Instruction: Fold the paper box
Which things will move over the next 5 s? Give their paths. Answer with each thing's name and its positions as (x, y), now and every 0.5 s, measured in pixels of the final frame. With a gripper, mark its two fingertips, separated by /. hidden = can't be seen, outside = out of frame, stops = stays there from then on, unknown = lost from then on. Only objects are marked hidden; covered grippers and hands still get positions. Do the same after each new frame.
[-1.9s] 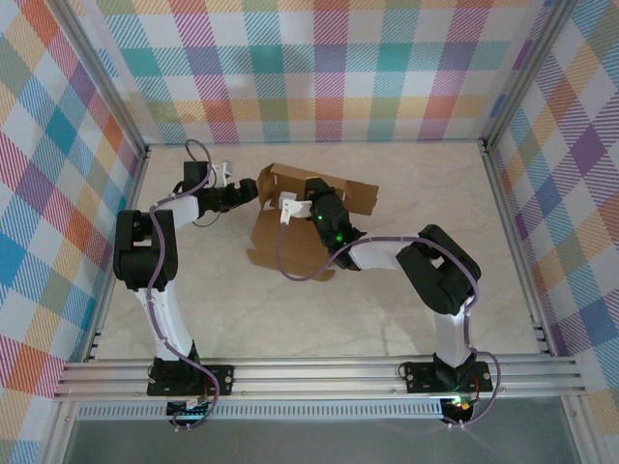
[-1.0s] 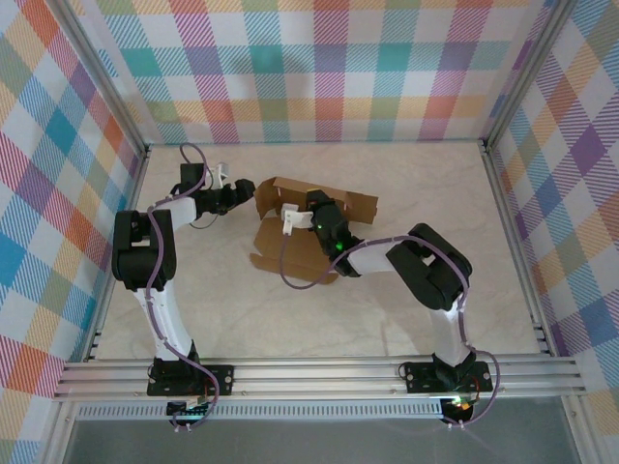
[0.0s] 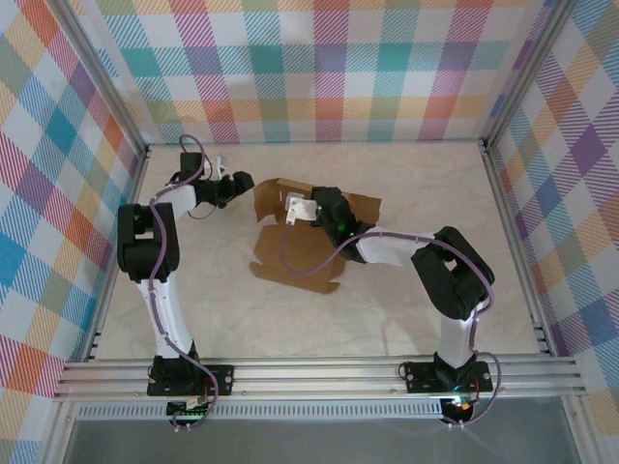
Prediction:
robot's left gripper: (238, 195)/(253, 184) (244, 195)/(258, 186) (260, 206)/(271, 200) (260, 213)/(272, 207) (257, 214)/(270, 208) (255, 215)/(270, 209) (254, 219)/(269, 213) (255, 216)/(269, 211) (263, 213)/(273, 210) (269, 211)/(280, 209) (268, 204)/(278, 203)
robot's right gripper: (315, 190)/(315, 190) (318, 194)/(318, 193) (318, 190)/(318, 190) (312, 183)/(312, 183) (309, 188)/(309, 188) (308, 191)/(308, 190) (309, 191)/(309, 191) (307, 193)/(307, 193) (303, 196)/(303, 196) stops

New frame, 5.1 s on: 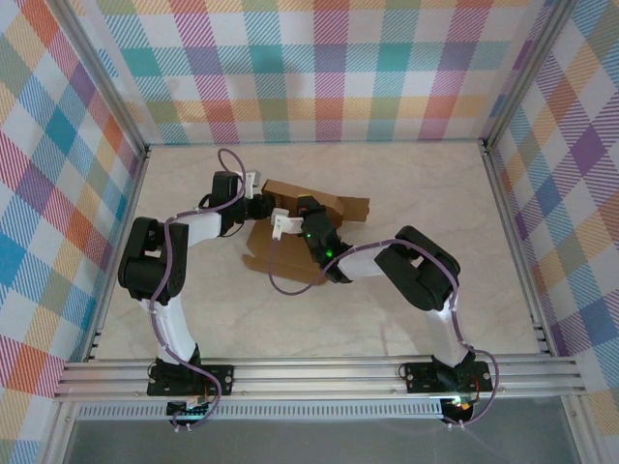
brown cardboard box: (300, 229) (299, 229) (299, 229) (302, 227) (306, 225) (312, 226) (321, 231) (334, 243) (341, 250) stops
robot's left gripper: (268, 204)/(276, 203) (268, 204)/(274, 203) (270, 203)/(272, 203) (270, 203)/(271, 204) (271, 204)/(272, 204) (274, 198)/(276, 198) (295, 207)/(297, 208) (311, 219)/(313, 220) stops
robot's right gripper: (301, 198)/(301, 198) (301, 197)/(301, 197) (301, 198)/(301, 198) (299, 205)/(301, 197) (292, 228)/(303, 202) (286, 214)/(304, 191) (330, 158)/(351, 160) (327, 188)/(346, 195) (321, 192)/(335, 198) stops

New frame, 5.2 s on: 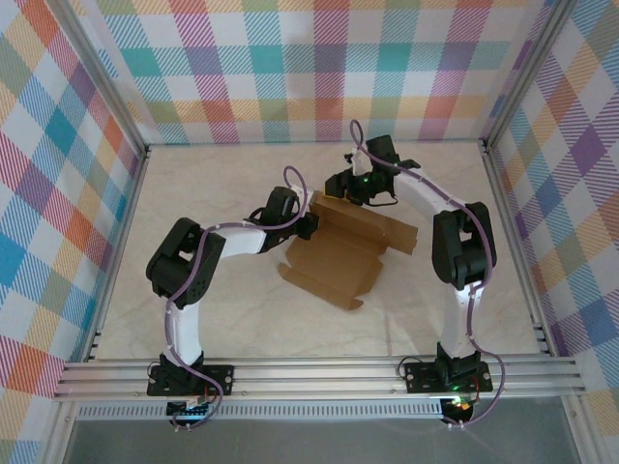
brown cardboard box: (342, 247) (341, 247) (342, 248) (342, 249) (339, 249) (336, 249) (332, 248) (326, 248) (327, 248) (315, 250) (323, 241)
robot's left gripper: (315, 219)/(317, 220) (314, 218)/(318, 219) (312, 218)/(321, 221) (306, 217)/(315, 221) (313, 210)/(321, 214) (318, 209)/(320, 211) (319, 208)/(319, 208) (316, 206)/(321, 208) (319, 208)/(320, 208) stops

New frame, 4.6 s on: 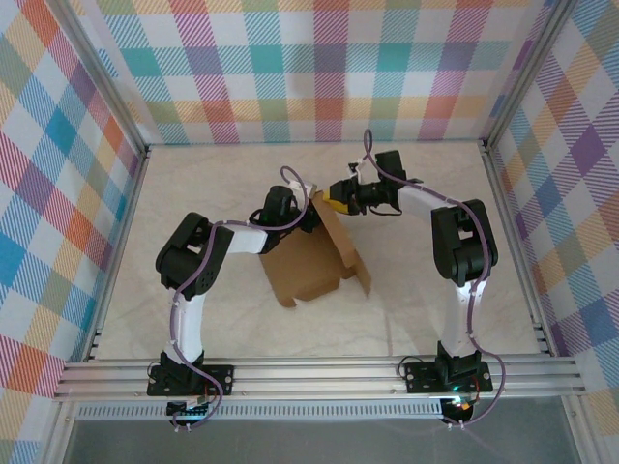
brown cardboard box: (311, 250) (325, 239) (336, 228) (336, 216) (336, 205) (335, 192) (335, 196) (336, 200) (336, 200) (336, 193) (332, 185)
robot's left gripper: (317, 207)/(323, 209) (322, 210)/(322, 210) (315, 202)/(315, 202) (312, 197)/(312, 197) (311, 190)/(311, 190) (312, 190)/(313, 189) (313, 191)/(313, 190) (313, 193)/(313, 193) (311, 193)/(312, 193) (309, 188)/(309, 188) (316, 186)/(316, 185)
robot's right gripper: (323, 200)/(328, 206) (324, 196)/(331, 205) (353, 173)/(367, 186) (415, 178)/(430, 195) (394, 189)/(405, 202) (366, 181)/(370, 189) (360, 182)/(363, 189) (361, 189)/(364, 195) (362, 192)/(365, 197) (389, 187)/(398, 200) (368, 204)/(377, 217)

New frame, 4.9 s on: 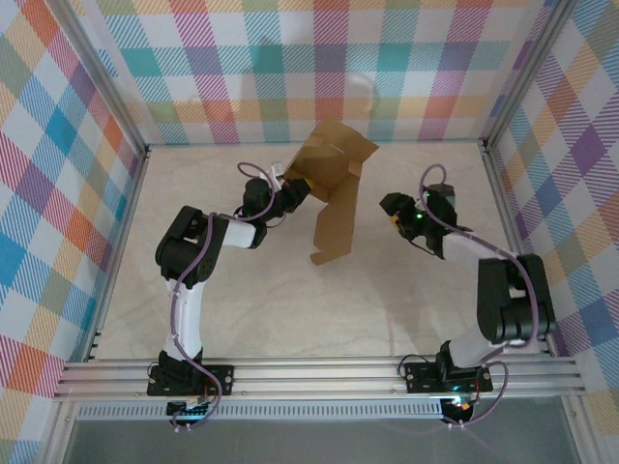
brown cardboard box: (333, 186) (330, 185) (336, 187) (341, 191) (338, 194) (337, 196) (334, 197) (333, 197) (332, 204) (332, 211) (328, 213)
robot's right gripper: (380, 203)/(389, 217) (337, 196)/(345, 207) (338, 197)/(345, 209) (381, 181)/(393, 192) (354, 154)/(370, 158) (331, 157)/(344, 160) (324, 157)/(333, 159) (322, 157)/(333, 160) (375, 148)/(394, 154) (388, 151)/(399, 156) (357, 171)/(365, 171)

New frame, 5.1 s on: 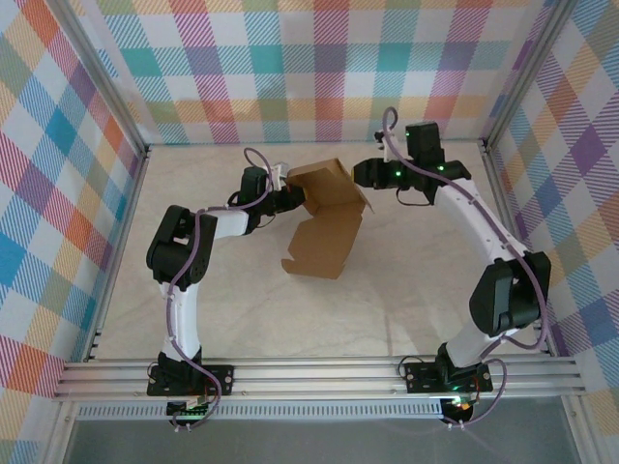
brown cardboard box: (327, 214) (322, 216) (316, 220) (319, 218) (319, 216) (315, 215) (317, 216) (320, 217) (330, 216) (332, 212) (330, 210)
robot's right gripper: (351, 175)/(360, 174) (341, 183)/(350, 180) (342, 192)/(348, 189) (340, 192)/(350, 188) (354, 193)/(357, 192) (342, 194)/(349, 192) (338, 195)/(350, 192) (339, 197)/(353, 191) (350, 194)/(360, 189) (355, 189)/(360, 185) (353, 182)/(355, 181)

